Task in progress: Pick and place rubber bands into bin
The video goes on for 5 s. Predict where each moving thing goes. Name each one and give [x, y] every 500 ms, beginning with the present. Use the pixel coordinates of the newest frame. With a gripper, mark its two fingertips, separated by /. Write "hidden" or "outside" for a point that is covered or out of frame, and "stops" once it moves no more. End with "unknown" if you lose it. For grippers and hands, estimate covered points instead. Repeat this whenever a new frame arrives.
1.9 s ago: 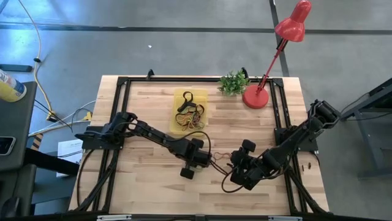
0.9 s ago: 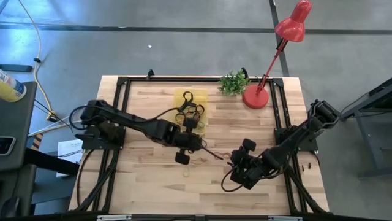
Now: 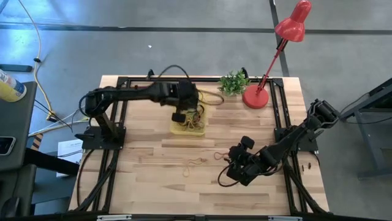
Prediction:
robot's left gripper: [188, 104]/[188, 104] [185, 103]/[185, 103] [184, 108]/[183, 113] [191, 129]/[189, 136] [199, 153]/[196, 158] [198, 155]/[196, 160] [199, 157]/[198, 161] [197, 160]/[196, 164] [196, 162]/[196, 162] [195, 159]/[195, 159] [195, 156]/[195, 156]

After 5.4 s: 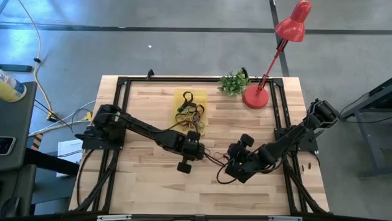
robot's left gripper: [196, 155]/[196, 155] [199, 143]/[199, 143] [197, 133]/[197, 133] [196, 120]/[196, 120] [191, 102]/[191, 102] [187, 102]/[187, 104] [189, 105]/[188, 113] [195, 134]/[192, 141] [185, 140]/[182, 147] [185, 143]/[183, 150] [181, 148]/[179, 155]
robot's right gripper: [224, 154]/[229, 146] [224, 154]/[229, 146] [224, 154]/[229, 146] [224, 154]/[229, 146] [224, 154]/[228, 146] [223, 154]/[228, 146] [224, 155]/[228, 147] [226, 163]/[230, 155] [230, 164]/[234, 157] [229, 160]/[231, 152] [227, 160]/[229, 152]

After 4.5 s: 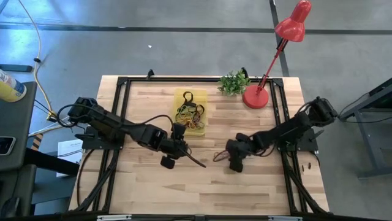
red rubber band: [224, 156] [224, 156] [224, 156] [224, 156] [225, 155] [226, 155] hidden hidden hidden hidden [196, 118]
robot's left gripper: [185, 143]/[183, 150] [181, 148]/[179, 155] [178, 149]/[176, 156] [178, 149]/[176, 156] [178, 150]/[176, 157] [178, 150]/[176, 157] [175, 148]/[174, 155] [166, 138]/[164, 145] [163, 130]/[162, 138] [161, 130]/[160, 137] [161, 128]/[160, 135]
robot's right gripper: [229, 160]/[231, 152] [227, 160]/[229, 152] [229, 156]/[231, 148] [229, 155]/[232, 148] [231, 153]/[231, 150] [232, 150]/[232, 150] [222, 149]/[222, 148] [205, 136]/[205, 136] [192, 111]/[192, 111] [191, 110]/[191, 110] [186, 113]/[189, 108]

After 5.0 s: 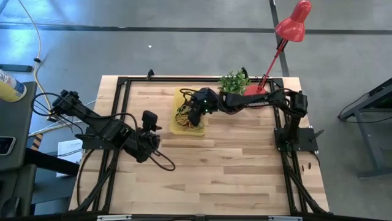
robot's left gripper: [161, 128]/[160, 135] [165, 124]/[162, 130] [181, 119]/[177, 126] [163, 114]/[161, 122] [135, 108]/[136, 116] [134, 111]/[134, 119] [135, 114]/[135, 122] [140, 118]/[140, 126] [143, 120]/[144, 128] [147, 122]/[147, 130] [153, 134]/[151, 141]
robot's right gripper: [186, 113]/[189, 108] [187, 108]/[191, 101] [203, 108]/[206, 98] [231, 112]/[233, 102] [248, 113]/[249, 104] [249, 114]/[249, 106] [253, 117]/[253, 110] [250, 119]/[250, 112] [250, 119]/[250, 111] [249, 119]/[249, 112] [247, 120]/[248, 113]

